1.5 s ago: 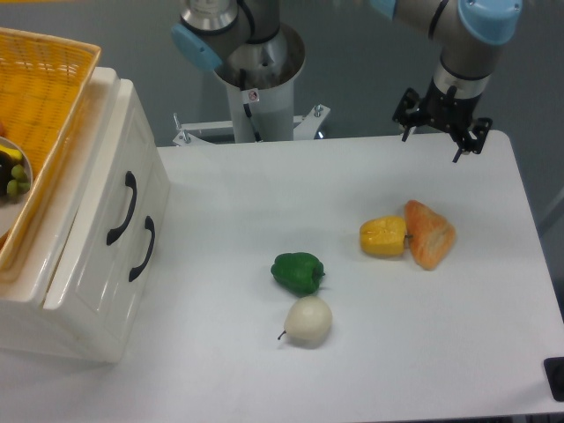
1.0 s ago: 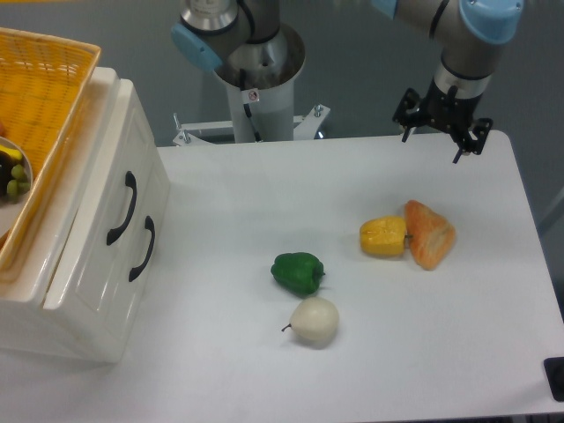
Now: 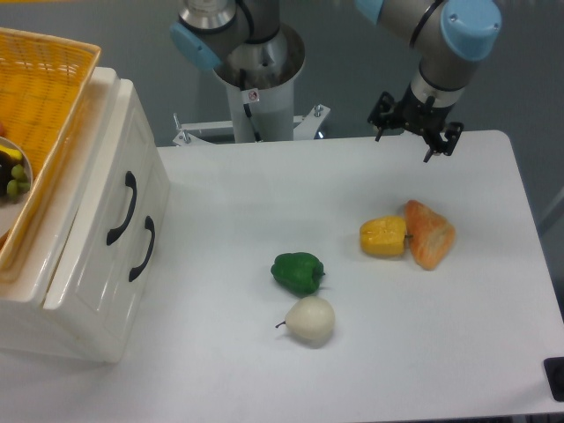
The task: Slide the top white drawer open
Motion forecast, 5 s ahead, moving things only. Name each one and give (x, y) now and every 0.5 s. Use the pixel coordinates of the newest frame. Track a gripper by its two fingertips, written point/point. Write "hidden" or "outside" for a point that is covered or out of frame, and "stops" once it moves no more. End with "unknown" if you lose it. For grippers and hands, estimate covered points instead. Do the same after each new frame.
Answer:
gripper: (423, 156)/(378, 137) (408, 161)/(361, 150) (378, 179)/(331, 175) (330, 199)/(281, 196) (279, 215)/(230, 211) (240, 221)/(188, 215) (212, 222)/(161, 214) (197, 223)/(144, 212) (190, 224)/(137, 212) (186, 222)/(133, 209) (179, 220)/(127, 207)

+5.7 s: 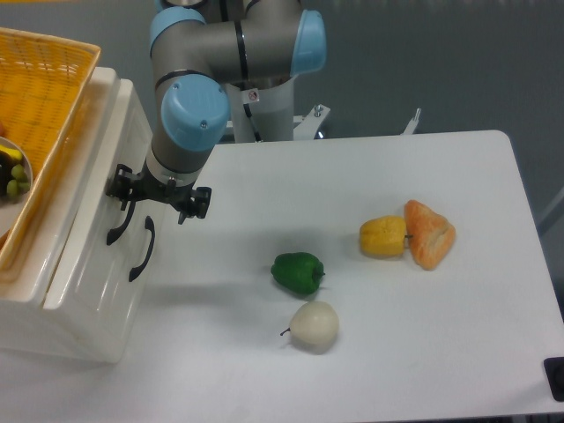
top white drawer: (58, 202) (58, 202) (59, 202) (67, 203) (80, 205) (94, 208) (112, 211) (129, 214) (136, 216) stops
gripper: (179, 218)/(127, 205) (181, 218)/(129, 206) (182, 220)/(130, 208) (192, 219)/(141, 208) (204, 221)/(153, 211) (219, 222)/(168, 214) (238, 226)/(187, 220) (256, 228)/(206, 224) stops

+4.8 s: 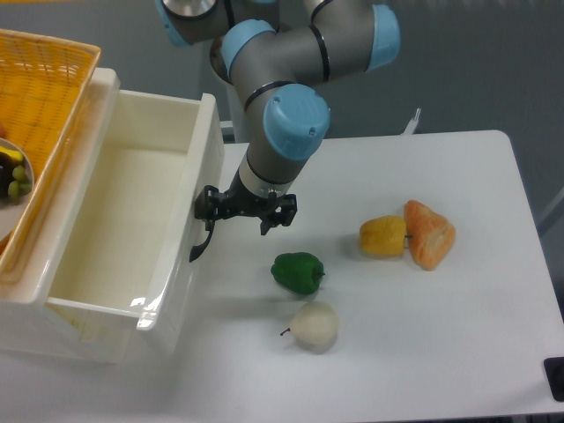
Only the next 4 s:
gripper: (260, 230)/(210, 226) (262, 231)/(212, 227) (262, 231)/(212, 226) (261, 229)/(212, 224) (261, 230)/(212, 224) (263, 228)/(214, 223) (289, 227)/(241, 224) (347, 222)/(298, 219) (398, 222)/(345, 213)

